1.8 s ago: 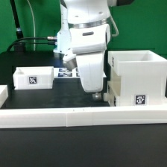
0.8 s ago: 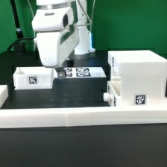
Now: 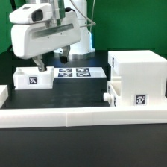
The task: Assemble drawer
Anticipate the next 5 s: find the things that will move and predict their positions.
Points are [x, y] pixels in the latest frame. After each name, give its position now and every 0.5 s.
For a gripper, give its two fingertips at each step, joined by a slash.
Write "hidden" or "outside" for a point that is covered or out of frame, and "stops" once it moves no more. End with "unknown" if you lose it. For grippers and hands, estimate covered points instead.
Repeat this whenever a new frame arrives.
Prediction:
white drawer with knob: [34, 78] [34, 78] [34, 78] [34, 78] [34, 78] [34, 78] [35, 78] [39, 78] [44, 76] [49, 73] [54, 73]
gripper: [45, 71]/[62, 64] [39, 68]/[61, 63] [37, 71]/[60, 68] [37, 72]/[59, 69] [40, 77]/[62, 75] [43, 80]/[64, 78] [50, 80]/[57, 79] [53, 79]/[54, 79] [60, 76]/[61, 76] [65, 68]/[67, 68] [65, 71]/[66, 70]

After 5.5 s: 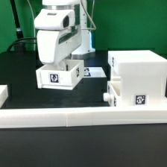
white drawer with knob: [61, 74] [62, 75] [65, 78] [71, 78] [82, 80] [90, 81] [92, 81] [93, 81] [94, 81] [96, 81] [96, 81]
gripper: [64, 71]/[65, 71] [61, 72]/[61, 72] [63, 74]/[64, 74] [70, 75]/[70, 74] [75, 77]/[75, 76] [85, 78]/[85, 77] [86, 79]/[86, 78] [86, 78]/[86, 77] [87, 77]/[87, 77] [92, 78]/[91, 77] [91, 78]/[90, 77]

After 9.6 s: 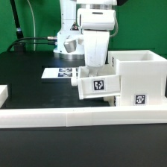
gripper: [92, 79]/[92, 78] [90, 79]/[90, 79] [89, 79]/[89, 79] [92, 79]/[92, 79] [91, 79]/[91, 79] [91, 80]/[91, 79] [92, 79]/[92, 79] [95, 78]/[95, 77] stops

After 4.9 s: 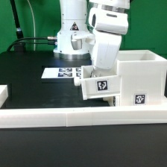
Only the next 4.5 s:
white drawer with knob: [101, 82] [102, 81] [102, 81] [102, 81] [102, 81] [102, 81] [106, 80] [118, 79] [130, 79] [131, 79]
gripper: [95, 78]/[94, 78] [95, 77]/[94, 73] [91, 67]/[89, 61] [69, 67]/[68, 60] [63, 73]/[61, 64] [57, 75]/[56, 66] [71, 78]/[70, 69] [85, 78]/[85, 67] [100, 77]/[101, 67] [94, 71]/[98, 61]

